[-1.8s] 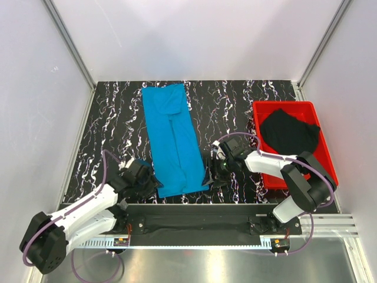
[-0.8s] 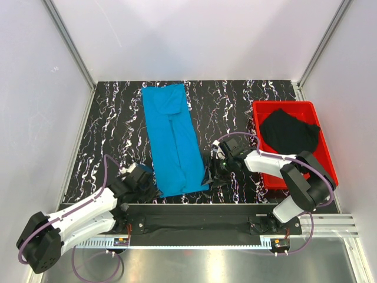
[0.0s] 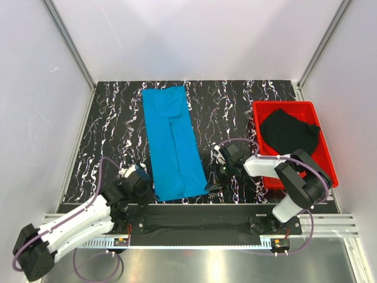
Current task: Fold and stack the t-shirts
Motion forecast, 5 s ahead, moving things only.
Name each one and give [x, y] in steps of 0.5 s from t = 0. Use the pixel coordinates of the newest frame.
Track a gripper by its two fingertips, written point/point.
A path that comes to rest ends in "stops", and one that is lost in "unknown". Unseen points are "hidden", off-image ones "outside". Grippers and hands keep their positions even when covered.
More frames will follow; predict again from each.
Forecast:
blue t-shirt: [173, 143] [171, 140] [169, 130] [169, 125] [169, 123] [169, 122] [169, 121] [168, 121] [168, 121] [169, 120] [172, 116]
robot's left gripper: [157, 197]/[157, 197] [154, 189]/[154, 189] [144, 156]/[144, 156] [150, 132]/[150, 132] [151, 127]/[151, 127] [148, 124]/[149, 124] [146, 126]/[149, 125] [141, 115]/[147, 111] [161, 131]/[163, 130] [163, 122]/[164, 120] [151, 118]/[154, 115]
robot's right gripper: [206, 190]/[206, 190] [201, 180]/[201, 180] [190, 142]/[190, 142] [190, 128]/[190, 128] [188, 126]/[188, 126] [189, 122]/[189, 122] [187, 120]/[188, 120] [188, 108]/[194, 110] [185, 121]/[185, 121] [181, 118]/[181, 118] [186, 111]/[188, 113]

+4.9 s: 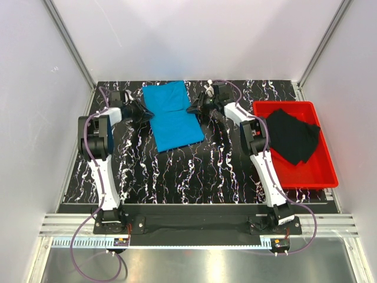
blue t-shirt: [172, 116] [172, 116] [172, 116] [172, 116] [177, 122] [192, 137] [194, 145] [194, 146] [197, 144] [199, 142] [199, 142]
robot's left gripper: [152, 117]/[154, 115] [144, 125]/[153, 120] [150, 158]/[159, 153] [154, 151]/[162, 146] [159, 148]/[162, 146] [169, 167]/[173, 165] [154, 177]/[166, 172] [168, 148]/[169, 148] [170, 145]/[170, 144] [156, 144]/[167, 140] [165, 184]/[175, 179]
robot's right gripper: [187, 112]/[188, 112] [194, 113]/[204, 116] [200, 137]/[210, 141] [199, 133]/[206, 136] [203, 139]/[203, 139] [210, 171]/[210, 171] [216, 159]/[225, 161] [213, 147]/[213, 147] [215, 142]/[215, 142] [217, 146]/[229, 149] [224, 176]/[236, 181]

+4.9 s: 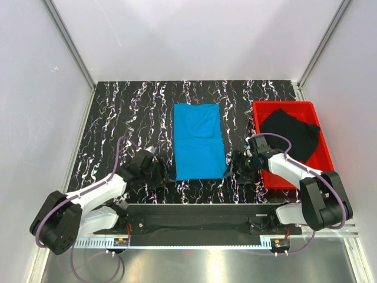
blue t-shirt: [199, 142] [199, 142] [199, 142] [199, 142] [199, 143] [198, 144] [198, 144] [198, 145] [195, 150] [193, 158] [195, 161]
robot's left gripper: [164, 184]/[175, 179] [170, 182]/[178, 176] [175, 180]/[181, 175] [176, 179]/[181, 174] [177, 178]/[177, 178] [172, 180]/[176, 177] [174, 179]/[181, 174] [178, 179]/[178, 179] [172, 184]/[172, 184] [170, 193]/[170, 193] [169, 185]/[169, 185]
robot's right gripper: [224, 176]/[236, 181] [223, 174]/[232, 178] [221, 172]/[227, 176] [221, 172]/[225, 175] [223, 175]/[223, 175] [221, 174]/[224, 177] [220, 173]/[226, 178] [222, 177]/[222, 177] [218, 184]/[218, 184] [216, 193]/[216, 193] [220, 188]/[220, 188]

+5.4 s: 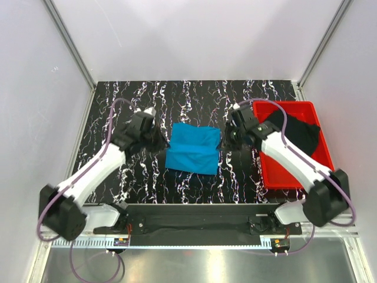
blue t-shirt: [193, 149] [194, 141] [196, 140] [196, 139] [197, 142] [197, 144] [197, 144] [197, 143] [196, 139] stops
robot's left gripper: [169, 146]/[169, 146] [175, 122]/[175, 122] [166, 106]/[174, 103] [165, 131]/[173, 128] [176, 150]/[182, 146] [172, 132]/[179, 129] [189, 137]/[190, 137] [187, 130]/[188, 130] [178, 122]/[180, 120] [173, 113]/[176, 111] [184, 135]/[186, 133]
robot's right gripper: [218, 149]/[218, 149] [218, 130]/[218, 130] [222, 121]/[230, 124] [219, 134]/[229, 137] [211, 142]/[222, 147] [215, 134]/[226, 137] [205, 133]/[205, 133] [203, 126]/[203, 126] [211, 120]/[211, 120] [217, 113]/[217, 113] [213, 127]/[213, 127]

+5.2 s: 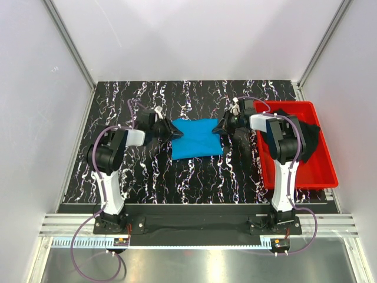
blue t-shirt: [196, 139] [198, 137] [198, 137] [198, 137] [198, 137] [194, 136] [158, 123] [136, 111] [127, 103] [118, 97] [113, 96]
robot's left gripper: [180, 136]/[183, 134] [153, 116]/[168, 112] [164, 126]/[176, 122] [171, 125]/[181, 121] [175, 125]/[182, 122] [174, 124]/[174, 124] [141, 114]/[141, 114] [119, 92]/[119, 92] [106, 87]/[106, 87] [105, 79]/[105, 79] [98, 79]/[99, 80]
robot's right gripper: [213, 132]/[213, 132] [218, 130]/[218, 131] [220, 124]/[221, 125] [221, 125]/[222, 125] [221, 129]/[222, 129] [221, 133]/[222, 133] [222, 140]/[223, 141] [224, 149]/[225, 149] stops

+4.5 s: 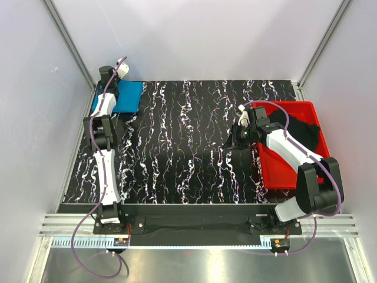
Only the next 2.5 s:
robot's left gripper: [105, 80]/[105, 80] [97, 78]/[100, 80] [100, 75]/[109, 78] [132, 61]/[153, 61] [162, 143]/[177, 147] [155, 156]/[162, 161]
robot's right gripper: [223, 148]/[224, 148] [223, 148]/[223, 148] [224, 147]/[225, 147] [231, 147]/[232, 148] [226, 156]/[236, 159] [228, 163]/[238, 164]

